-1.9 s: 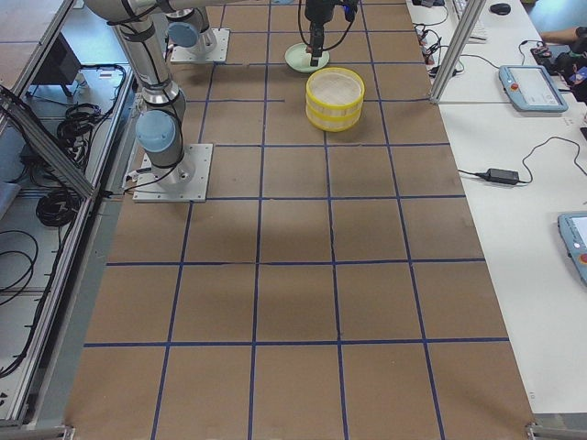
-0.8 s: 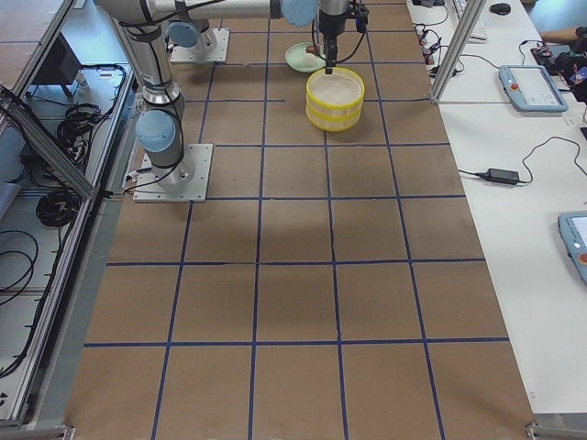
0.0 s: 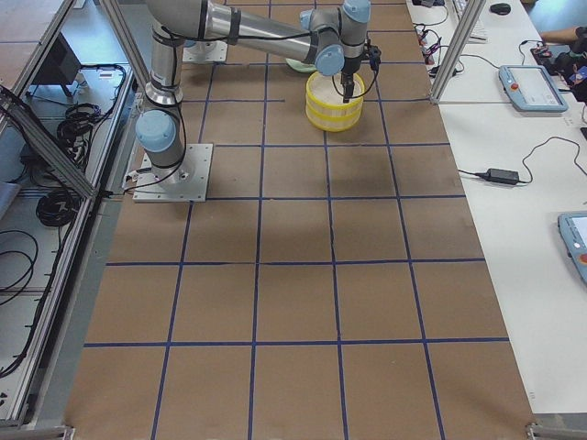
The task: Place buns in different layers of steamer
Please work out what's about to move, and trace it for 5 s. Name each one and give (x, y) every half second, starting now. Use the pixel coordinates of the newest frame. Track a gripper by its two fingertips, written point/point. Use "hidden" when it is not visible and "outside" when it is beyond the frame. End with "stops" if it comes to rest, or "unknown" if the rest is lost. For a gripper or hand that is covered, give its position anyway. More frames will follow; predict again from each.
yellow upper steamer layer: (335, 93) (335, 93) (335, 93) (335, 93) (337, 92) (339, 94) (334, 130) (329, 167) (328, 172) (328, 172) (330, 164)
white bun: hidden hidden hidden hidden hidden hidden hidden (310, 60) (310, 60) (312, 58) (319, 51)
robot's left gripper: outside outside outside outside outside/(302, 4) (310, 6)/(311, 18) (316, 29)/(317, 41) (312, 39)/(313, 52) (312, 42)/(312, 55) (310, 49)/(311, 60) (309, 57)/(309, 59)
robot's right gripper: (343, 83)/(346, 101) (339, 98)/(341, 115) (338, 102)/(339, 116) (338, 109)/(339, 113) (339, 108)/(339, 110) (342, 112)/(342, 114) (344, 157)/(344, 159) (336, 197)/(337, 199) (336, 202)/(336, 204) (335, 202)/(335, 204) (337, 188)/(337, 190)

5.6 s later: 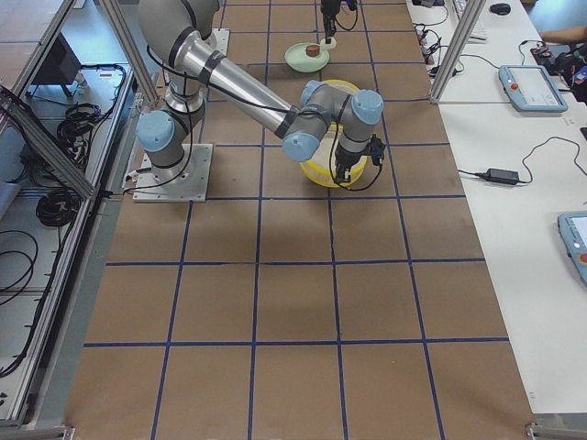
yellow upper steamer layer: (333, 154) (333, 154) (333, 154) (333, 154) (333, 154) (334, 142) (335, 120) (336, 98) (336, 84) stops
white bun: (328, 43) (333, 60) (336, 71) hidden hidden hidden hidden hidden hidden hidden hidden
robot's left gripper: (328, 41)/(328, 42) (332, 52)/(333, 53) (336, 77)/(336, 77) (333, 78)/(340, 83) (331, 73)/(341, 81) (335, 58)/(339, 69) (327, 44)/(328, 55) (316, 39)/(316, 52) (314, 37)/(314, 51) stops
robot's right gripper: (337, 180)/(338, 182) (337, 180)/(338, 182) (337, 180)/(337, 182) (337, 180)/(337, 182) (336, 180)/(337, 182) (338, 168)/(338, 170) (336, 129)/(336, 130) (330, 106)/(330, 107) stops

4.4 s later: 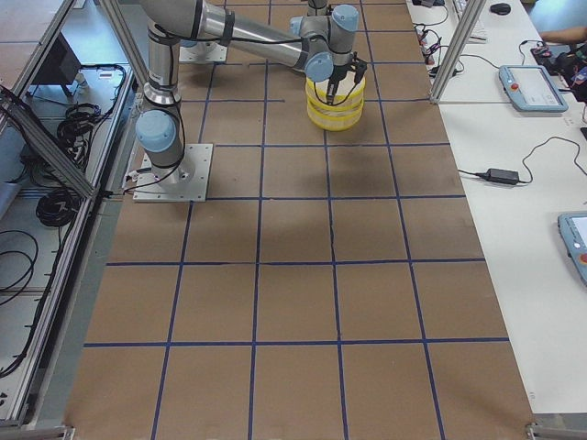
robot's left gripper: (313, 39)/(313, 53) (312, 40)/(312, 55) (311, 46)/(311, 54) (317, 46)/(317, 47) (323, 30)/(324, 30) (329, 23)/(329, 24) (328, 27)/(328, 27) (327, 32)/(327, 33) (331, 41)/(332, 41) (334, 57)/(336, 57) (326, 56)/(339, 61)
robot's right gripper: (330, 102)/(330, 104) (329, 104)/(328, 106) (332, 105)/(331, 106) (331, 107)/(331, 108) (330, 109)/(329, 110) (332, 108)/(331, 110) (332, 109)/(331, 111) (333, 108)/(331, 113) (344, 82)/(341, 100) (324, 51)/(322, 70) (312, 47)/(314, 66)

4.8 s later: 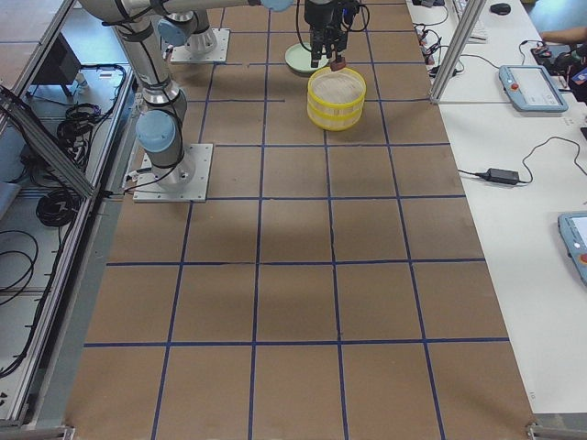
brown bun: (338, 64) (334, 74) (330, 84) (327, 91) stops
robot's left gripper: (330, 57)/(338, 60) (327, 56)/(341, 60) (334, 49)/(342, 54) (335, 17)/(336, 23) outside/(309, 1) outside outside outside outside stops

